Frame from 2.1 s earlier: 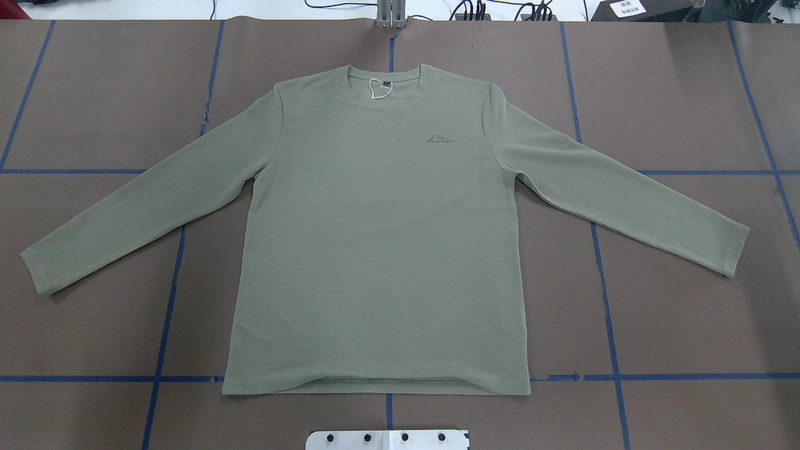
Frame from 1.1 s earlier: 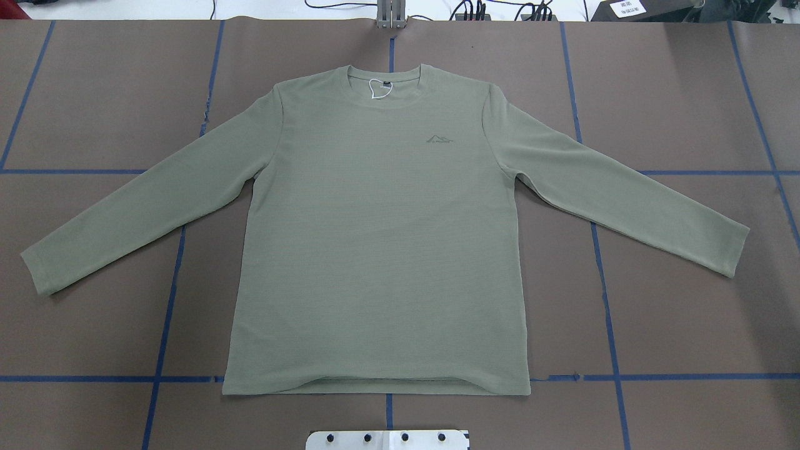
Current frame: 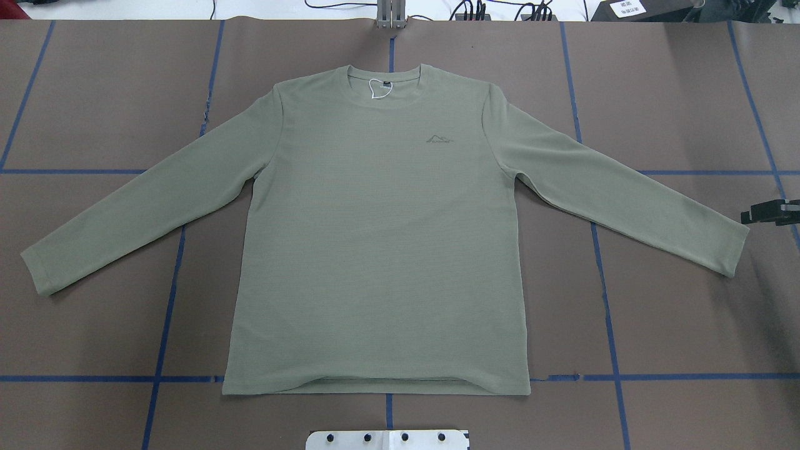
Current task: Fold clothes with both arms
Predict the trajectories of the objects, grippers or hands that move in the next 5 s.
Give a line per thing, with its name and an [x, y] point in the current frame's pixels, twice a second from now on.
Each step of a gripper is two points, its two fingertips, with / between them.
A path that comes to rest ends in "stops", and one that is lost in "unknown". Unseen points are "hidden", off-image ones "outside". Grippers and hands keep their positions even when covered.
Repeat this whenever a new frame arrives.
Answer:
green long-sleeve shirt: [380, 229] [380, 229] [380, 229] [380, 229] [380, 229] [380, 228] [381, 228] [378, 228] [367, 228] [358, 228] [353, 230]
robot's right gripper: [742, 218]/[776, 220] [732, 219]/[757, 220] [729, 227]/[754, 229] [731, 231]/[755, 232] [735, 232]/[750, 233] [740, 231]/[741, 231] [736, 217]/[737, 217] [731, 180]/[732, 180] [657, 118]/[658, 118] [527, 81]/[529, 81] [390, 81]/[391, 81]

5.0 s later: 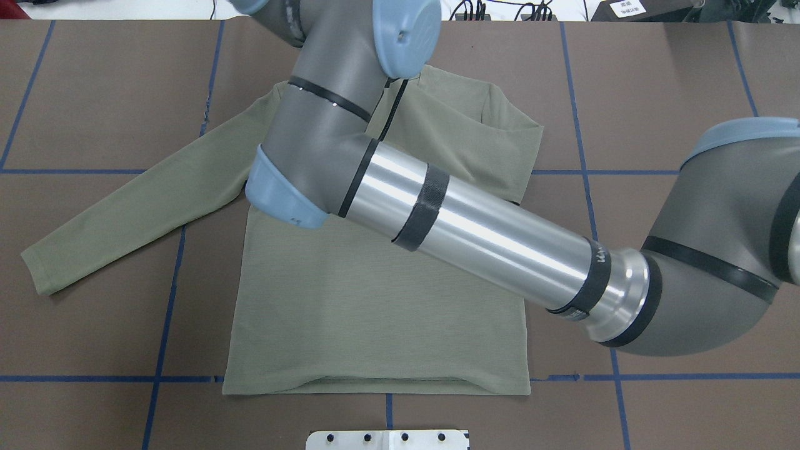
robot's left gripper: outside outside outside outside outside outside outside outside outside/[5, 247] [23, 269]/[57, 269] [34, 275]/[67, 275]
robot's right gripper: [385, 81]/[387, 82] [334, 97]/[335, 97] [318, 92]/[319, 93] [291, 95]/[304, 97] [276, 71]/[311, 78] [317, 60]/[367, 70] [468, 53]/[523, 48] [651, 94]/[701, 78] [701, 114]/[751, 98] [704, 118]/[755, 102] [705, 118]/[756, 103]

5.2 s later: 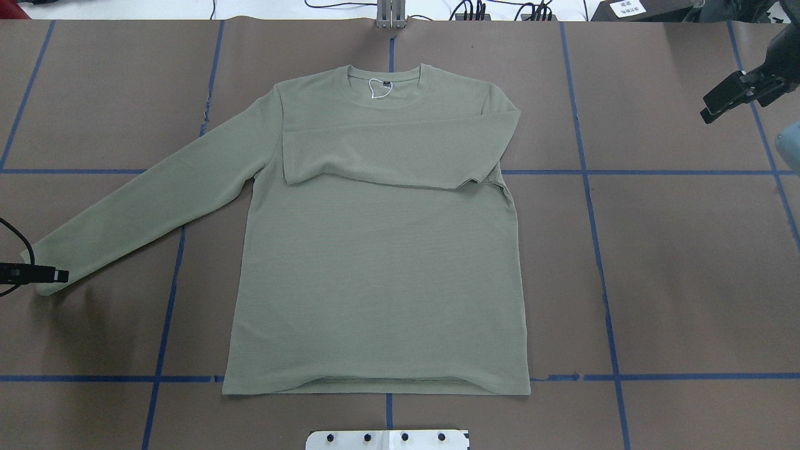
green long-sleeve shirt: [350, 231] [350, 231] [351, 231] [352, 231] [353, 231] [363, 230] [370, 231] [376, 232] [380, 233] stops
robot's left gripper: [35, 277]/[67, 277] [38, 282]/[68, 283] [46, 283]/[66, 284] [59, 280]/[60, 280] [69, 268]/[71, 268] [132, 202]/[134, 202] [237, 124]/[239, 124] [355, 88]/[357, 87] [432, 125]/[434, 125] [469, 159]/[472, 159] [463, 168]/[501, 171]
robot's right gripper: [705, 119]/[756, 103] [706, 120]/[757, 105] [707, 120]/[758, 105] [706, 121]/[757, 105] [707, 121]/[758, 106] [716, 125]/[768, 110] [728, 127]/[780, 112] stops

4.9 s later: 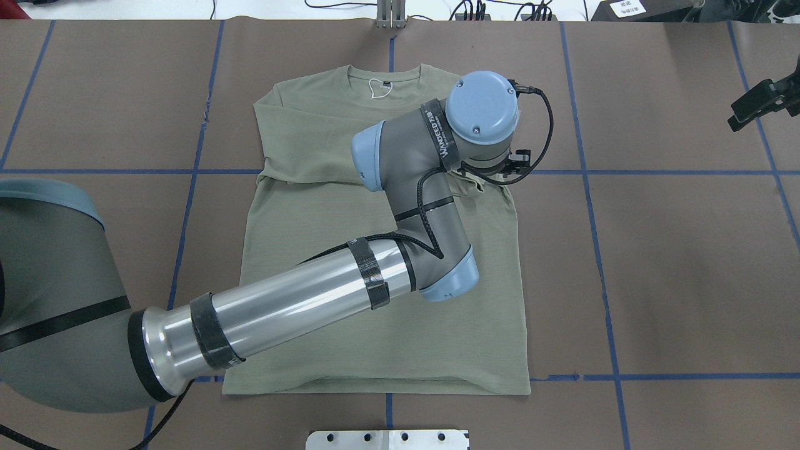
robot's left gripper: [469, 170]/[500, 172] [418, 144]/[465, 152] [314, 107]/[357, 119] [225, 80]/[261, 101] [199, 80]/[232, 101] [197, 81]/[230, 103] [197, 82]/[230, 103] [197, 82]/[230, 103] [198, 83]/[232, 103] [201, 81]/[236, 101] [204, 80]/[239, 99]
robot's right gripper: [733, 126]/[786, 112] [703, 125]/[753, 113] [573, 122]/[623, 113] [468, 116]/[516, 105] [424, 139]/[464, 127] [426, 159]/[459, 146] [430, 162]/[456, 148] [430, 164]/[453, 151] [441, 163]/[451, 158] [452, 160]/[452, 160] [482, 146]/[482, 145]

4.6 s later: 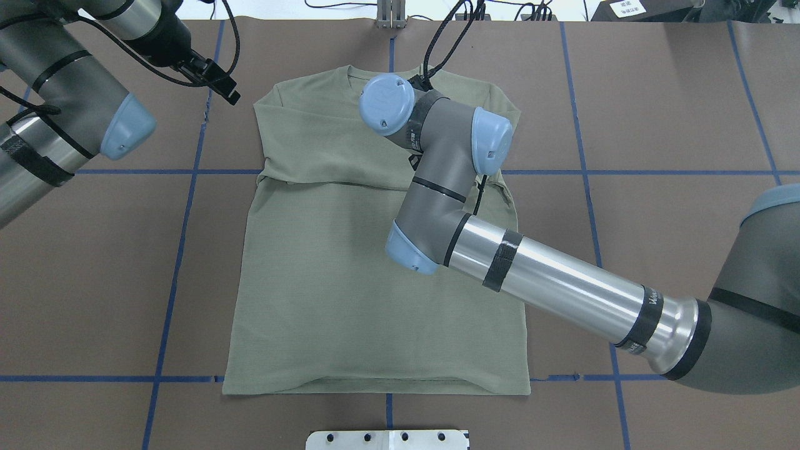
robot's left gripper: [202, 81]/[236, 100] [205, 80]/[240, 99] [207, 78]/[242, 98] [199, 85]/[237, 102] [207, 162]/[253, 170] [209, 258]/[255, 259] [200, 347]/[244, 344] [208, 381]/[247, 376] [221, 381]/[253, 377] [227, 382]/[253, 378] [239, 379]/[241, 379]
robot's right gripper: [454, 157]/[454, 157] [492, 145]/[492, 145] [506, 144]/[507, 144] [468, 157]/[502, 144] [477, 215]/[523, 214] [491, 296]/[540, 304] [501, 326]/[552, 336] [501, 329]/[552, 338] [501, 331]/[551, 340] [500, 333]/[551, 342] [504, 340]/[555, 350]

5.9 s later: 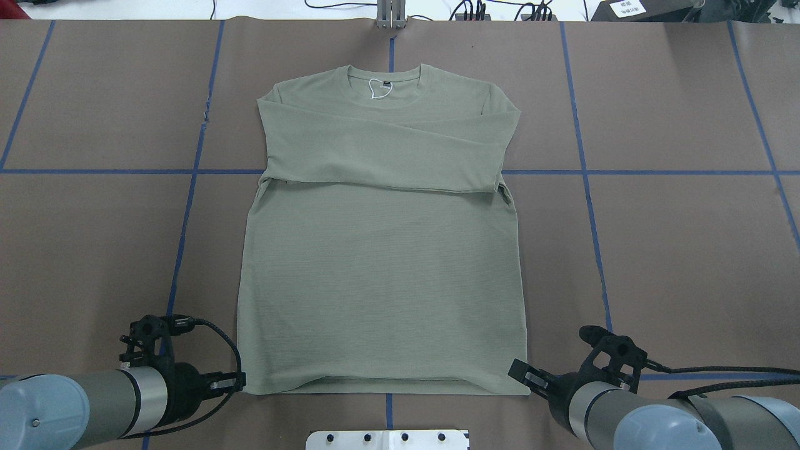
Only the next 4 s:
green long-sleeve shirt: [384, 234] [384, 234] [384, 234] [384, 234] [384, 236] [387, 258] [389, 282] [387, 261] [388, 221]
robot's left gripper: [243, 378]/[244, 378] [245, 378]/[247, 377] [246, 378]/[247, 378] [246, 378]/[247, 378] [245, 378]/[246, 378] [245, 380]/[246, 380] [209, 419]/[210, 419] [232, 348]/[234, 348] [252, 192]/[254, 192]
robot's right gripper: [517, 369]/[559, 392] [521, 388]/[552, 408] [512, 383]/[541, 403] [511, 379]/[539, 398] [514, 383]/[526, 391] [528, 388]/[529, 389] [563, 420]/[565, 421] [557, 356]/[559, 357] [523, 237]/[525, 238]

